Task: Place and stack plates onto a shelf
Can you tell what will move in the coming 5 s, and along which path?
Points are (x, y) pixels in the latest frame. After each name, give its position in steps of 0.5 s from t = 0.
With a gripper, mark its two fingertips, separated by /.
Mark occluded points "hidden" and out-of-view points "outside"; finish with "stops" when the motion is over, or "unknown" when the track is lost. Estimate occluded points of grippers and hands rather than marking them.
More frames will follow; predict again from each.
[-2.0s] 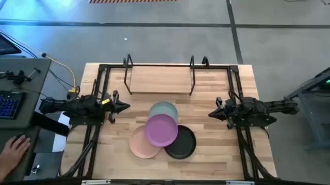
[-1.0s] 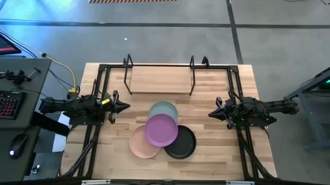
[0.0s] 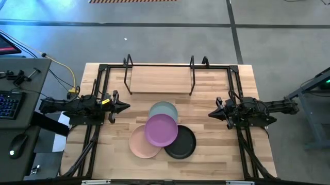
purple plate: (161, 130) (161, 130) (161, 130) (161, 130) (161, 130) (161, 130) (162, 130) (163, 131) (164, 132) (162, 129) (157, 108)
robot's right gripper: (208, 116)/(208, 116) (208, 116)/(208, 116) (208, 116)/(208, 116) (227, 81)/(227, 81) (204, 82)/(204, 82) (174, 103)/(174, 103) (177, 130)/(181, 126) (172, 128)/(178, 125) (176, 124)/(176, 124) (175, 123)/(175, 123) (169, 105)/(169, 105)

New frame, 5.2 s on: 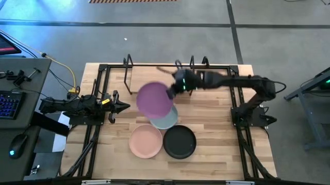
purple plate: (155, 100) (162, 91) (169, 82) (173, 79) (173, 80) (173, 81) (174, 81) (175, 81) stops
robot's right gripper: (168, 88)/(168, 88) (179, 67)/(179, 67) (181, 68)/(181, 68) (182, 69)/(184, 67) (167, 67)/(171, 64) (152, 84)/(153, 83) (157, 78)/(157, 78) (160, 78)/(160, 78) (162, 78)/(162, 78) (164, 72)/(164, 72) (173, 88)/(173, 88)

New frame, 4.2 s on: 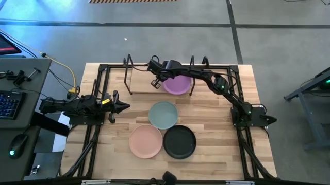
pink plate: (146, 141) (146, 141) (146, 141) (146, 141) (146, 141) (146, 141) (146, 141) (146, 141) (145, 140) (143, 139) (157, 105)
robot's left gripper: (130, 106)/(130, 106) (130, 106)/(130, 106) (130, 106)/(130, 106) (130, 106)/(130, 106) (130, 104)/(130, 104) (129, 107)/(129, 109) (127, 125)/(129, 127) (133, 130)/(135, 132) (134, 133)/(135, 134) (132, 133)/(132, 133) (148, 93)/(148, 93)
robot's right gripper: (161, 76)/(161, 76) (167, 75)/(167, 75) (180, 97)/(180, 97) (190, 101)/(190, 101) (190, 102)/(190, 102) (197, 98)/(197, 98) (202, 98)/(202, 98) stops

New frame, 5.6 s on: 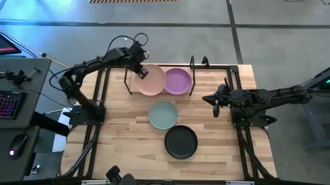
pink plate: (151, 80) (149, 79) (145, 79) stops
robot's left gripper: (140, 70)/(140, 70) (139, 69)/(139, 70) (136, 67)/(138, 68) (140, 55)/(143, 58) (138, 68)/(138, 68) (134, 76)/(134, 76) stops
robot's right gripper: (203, 98)/(203, 98) (203, 97)/(203, 97) (203, 97)/(203, 97) (203, 90)/(203, 90) (207, 75)/(207, 75) (208, 73)/(208, 73) (203, 80)/(203, 80) (196, 80)/(196, 80) (194, 80)/(194, 80) stops

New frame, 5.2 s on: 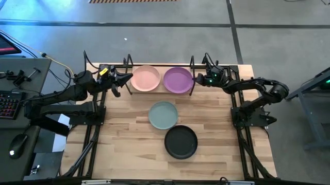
robot's left gripper: (133, 74)/(133, 74) (133, 74)/(133, 74) (133, 74)/(133, 74) (133, 74)/(133, 74) (125, 78)/(125, 78) (131, 85)/(131, 85) (135, 95)/(135, 95) (135, 95)/(135, 95) (145, 113)/(145, 114) (147, 116)/(152, 118) (146, 116)/(152, 118)
robot's right gripper: (192, 79)/(192, 79) (194, 77)/(194, 77) (193, 80)/(193, 80) (192, 80)/(192, 80) (201, 79)/(201, 79) (198, 85)/(198, 85) (195, 89)/(195, 89) (194, 90)/(194, 90) stops

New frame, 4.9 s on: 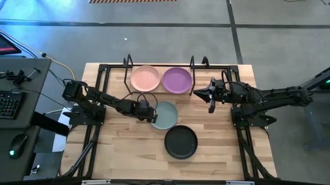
teal plate: (163, 115) (156, 112) (149, 108) (148, 98) (154, 76) (154, 66) (152, 71) (147, 77) stops
black plate: (181, 142) (183, 146) (185, 149) stops
robot's left gripper: (146, 116)/(152, 118) (148, 114)/(148, 115) (134, 103)/(134, 103) (134, 97)/(134, 97) (140, 66)/(140, 66) (140, 62)/(140, 62) (139, 65)/(139, 65) (136, 66)/(136, 66) (136, 65)/(139, 66) (154, 62)/(157, 65) (142, 90)/(142, 94)
robot's right gripper: (194, 92)/(194, 92) (194, 92)/(194, 92) (192, 93)/(192, 93) (185, 94)/(185, 94) stops

